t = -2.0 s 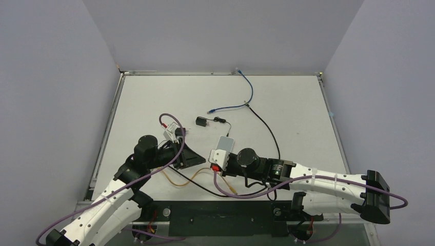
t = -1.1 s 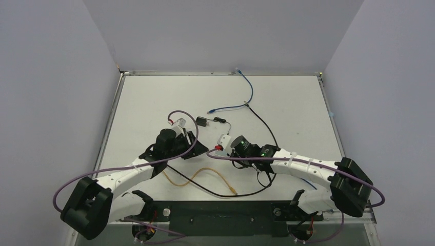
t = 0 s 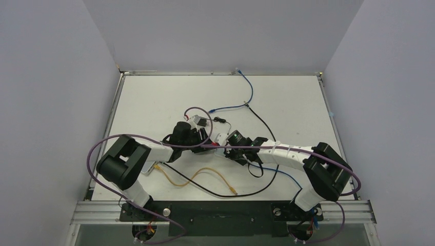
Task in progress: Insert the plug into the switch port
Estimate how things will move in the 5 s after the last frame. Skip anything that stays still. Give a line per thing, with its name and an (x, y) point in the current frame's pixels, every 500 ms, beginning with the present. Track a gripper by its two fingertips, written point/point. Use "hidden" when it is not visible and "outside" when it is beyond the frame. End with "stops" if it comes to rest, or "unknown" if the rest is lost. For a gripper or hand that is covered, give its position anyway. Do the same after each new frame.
small grey network switch: (224, 147) (224, 147) (223, 147) (223, 147) (223, 147) (222, 147) (221, 147) (221, 147) (221, 147) (220, 148) (215, 151)

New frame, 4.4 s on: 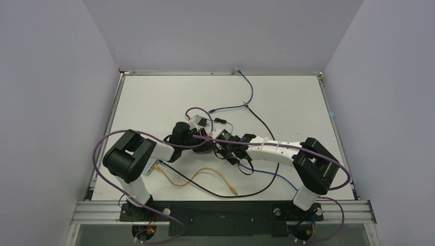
small grey network switch: (221, 147) (216, 151) (211, 154) (206, 158) (204, 161) stops
robot's left gripper: (213, 147)/(217, 146) (213, 147)/(217, 146) (212, 150)/(216, 150) (206, 167)/(209, 167) (202, 169)/(207, 169) (204, 169)/(208, 169) (205, 169)/(208, 169) (204, 170)/(207, 170) (195, 169)/(203, 168) (185, 162)/(194, 160) (182, 157)/(193, 155)
robot's right gripper: (231, 159)/(232, 158) (230, 158)/(232, 156) (230, 160)/(231, 158) (226, 167)/(227, 164) (223, 169)/(223, 166) (224, 169)/(224, 167) (224, 171)/(224, 169) (223, 172)/(223, 170) (217, 174)/(217, 172) (222, 164)/(223, 157) (230, 135)/(242, 122)

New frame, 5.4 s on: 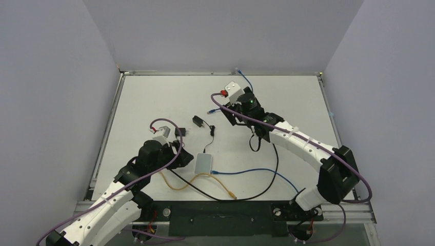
short blue ethernet cable: (246, 101) (246, 101) (246, 101) (246, 101) (246, 101) (246, 100) (246, 94) (247, 88) (248, 85) (258, 94) hidden
robot's right gripper: (231, 113)/(246, 101) (233, 119)/(238, 105) (231, 116)/(234, 103) (226, 112)/(227, 102) (225, 109)/(226, 103) (225, 108)/(225, 107) (226, 109)/(226, 108) (234, 93)/(234, 91) (242, 77)/(243, 75) (250, 93)/(251, 91) (241, 130)/(242, 128)

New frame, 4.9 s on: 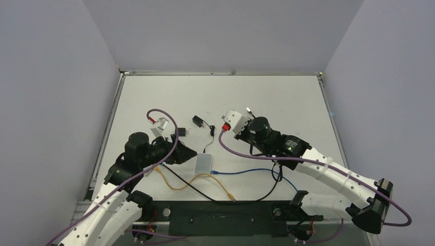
short blue ethernet cable: hidden hidden (246, 156) (245, 157) (243, 158) (241, 158) (239, 160) stops
robot's left gripper: (187, 151)/(196, 152) (193, 152)/(200, 154) (197, 154)/(201, 156) (198, 156)/(201, 157) (200, 157)/(200, 158) (200, 158)/(200, 158) (201, 161)/(201, 161) stops
robot's right gripper: (244, 126)/(245, 124) (228, 150)/(229, 148) (223, 160)/(223, 158) (220, 162)/(221, 160) (218, 162)/(218, 160) (217, 166)/(217, 160) (214, 163)/(214, 155) (209, 162)/(209, 155) (206, 163)/(206, 158) (206, 162)/(206, 159) (215, 155)/(215, 152)

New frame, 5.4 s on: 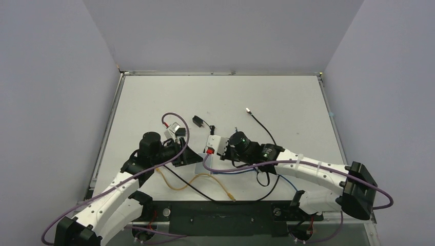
small grey network switch: (203, 164) (203, 164) (203, 164) (203, 164) (203, 164) (203, 164) (204, 163) (205, 162) (208, 161) (211, 160) (212, 160)
short blue ethernet cable: (243, 162) (253, 165) (259, 167) (260, 168) (260, 169) (260, 170) (260, 171) (260, 172) (262, 173) stops
robot's left gripper: (198, 159)/(202, 158) (193, 163)/(199, 162) (191, 165)/(198, 163) (194, 164)/(201, 162) (196, 162)/(201, 161) (196, 162)/(201, 161) (197, 163)/(202, 161) (199, 160)/(203, 159) (202, 159)/(206, 158) (205, 157)/(208, 156) (206, 156)/(209, 156)
robot's right gripper: (226, 149)/(227, 147) (227, 160)/(227, 157) (222, 166)/(223, 164) (218, 166)/(218, 163) (218, 167)/(219, 164) (217, 167)/(218, 165) (217, 168)/(217, 166) (217, 168)/(218, 166) (219, 167)/(220, 164) (222, 164)/(223, 162) (222, 163)/(223, 161)

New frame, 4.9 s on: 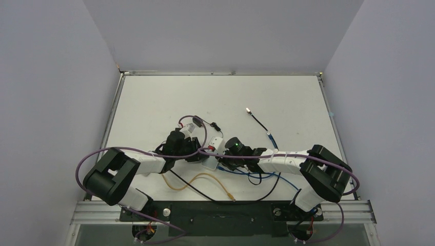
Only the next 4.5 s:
small grey network switch: (212, 160) (212, 160) (212, 160) (214, 147) (221, 135) (223, 131) stops
black power adapter with thin cord: (198, 121) (198, 121) (199, 121) (200, 120) (204, 120) (207, 119) stops
robot's left gripper: (206, 156)/(209, 156) (206, 156)/(209, 156) (205, 159)/(209, 159) (196, 150)/(205, 149) (185, 148)/(195, 147) (183, 151)/(192, 150) (181, 150)/(192, 149) (175, 145)/(186, 143) (163, 139)/(177, 137) (159, 141)/(173, 139)
robot's right gripper: (222, 163)/(223, 161) (222, 163)/(223, 161) (223, 164)/(224, 161) (225, 151)/(227, 149) (229, 140)/(231, 138) (232, 135)/(239, 131) (238, 120)/(257, 114) (250, 126)/(270, 122) (263, 125)/(285, 126) (278, 127)/(300, 133)

